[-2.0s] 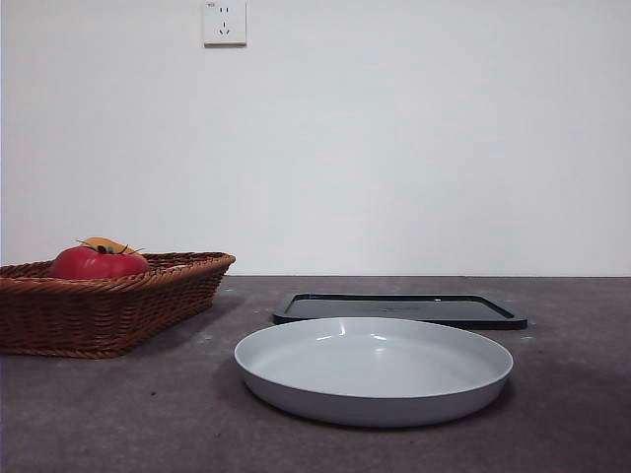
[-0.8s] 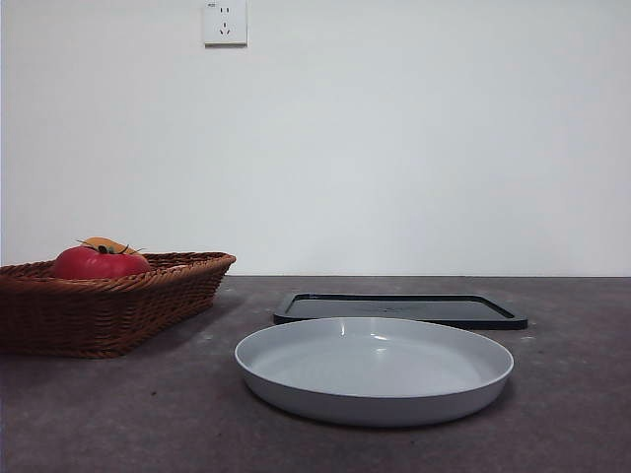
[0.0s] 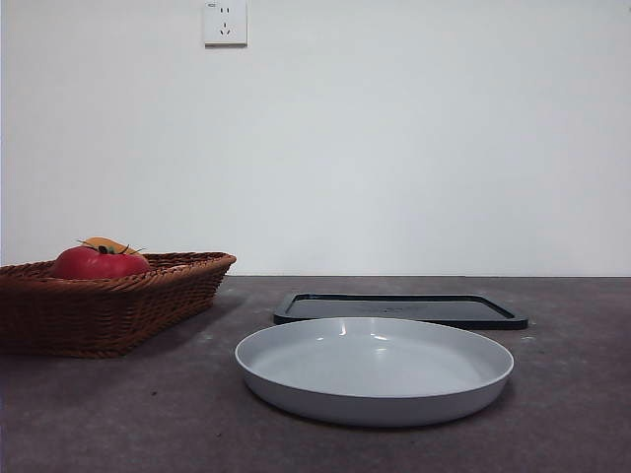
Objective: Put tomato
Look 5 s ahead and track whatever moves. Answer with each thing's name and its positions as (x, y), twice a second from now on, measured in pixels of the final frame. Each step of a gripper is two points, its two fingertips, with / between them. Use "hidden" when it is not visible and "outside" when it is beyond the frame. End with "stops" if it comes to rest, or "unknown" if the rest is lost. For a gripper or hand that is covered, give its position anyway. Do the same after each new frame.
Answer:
red tomato: (101, 282) (101, 282) (101, 282) (101, 282) (101, 282) (101, 282) (97, 282) (95, 275) (145, 178) (258, 159) (348, 239)
left gripper: outside outside (69, 63)/(6, 89) (115, 164)/(38, 182) (137, 225)/(62, 233) (145, 258)/(70, 264) (145, 275)/(72, 280) (140, 269)/(70, 271) (187, 165)/(116, 174) (300, 139)/(224, 155) (396, 224)/(315, 230)

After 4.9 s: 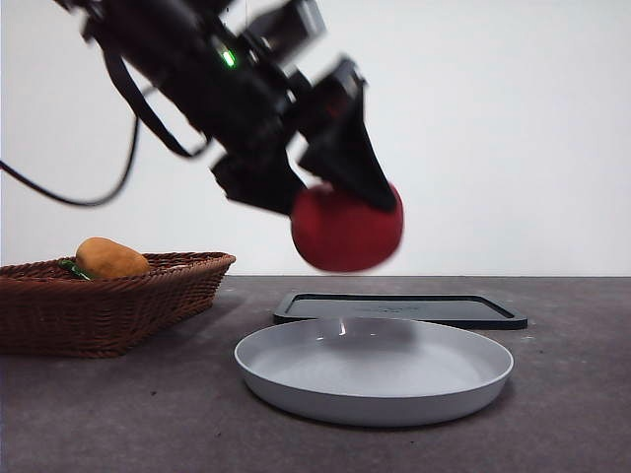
red tomato: (347, 227) (354, 288) (359, 325) (366, 323) (369, 322) (368, 323) (368, 323) (368, 323) (360, 325) (363, 302) (372, 208)
left gripper: (393, 210)/(314, 218) (405, 279)/(321, 279) (416, 289)/(333, 292) (339, 150)/(267, 178) (135, 70)/(87, 105) outside outside outside outside outside outside
right gripper: outside outside outside outside outside outside (493, 20)/(549, 97) (356, 203)/(423, 240) (318, 291)/(398, 299) (324, 292)/(401, 290) (340, 205)/(406, 204)

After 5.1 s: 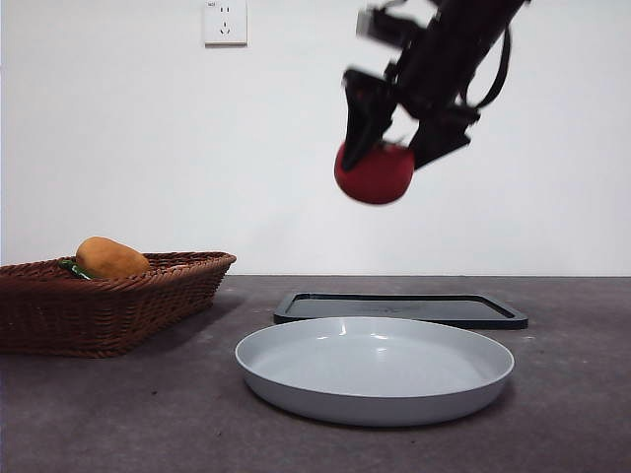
red tomato: (375, 172) (390, 274) (392, 282) stops
right gripper: (345, 169)/(407, 170) (364, 277)/(418, 271) (367, 265)/(424, 262) (401, 145)/(464, 153) (488, 0)/(541, 14) outside outside outside outside outside outside

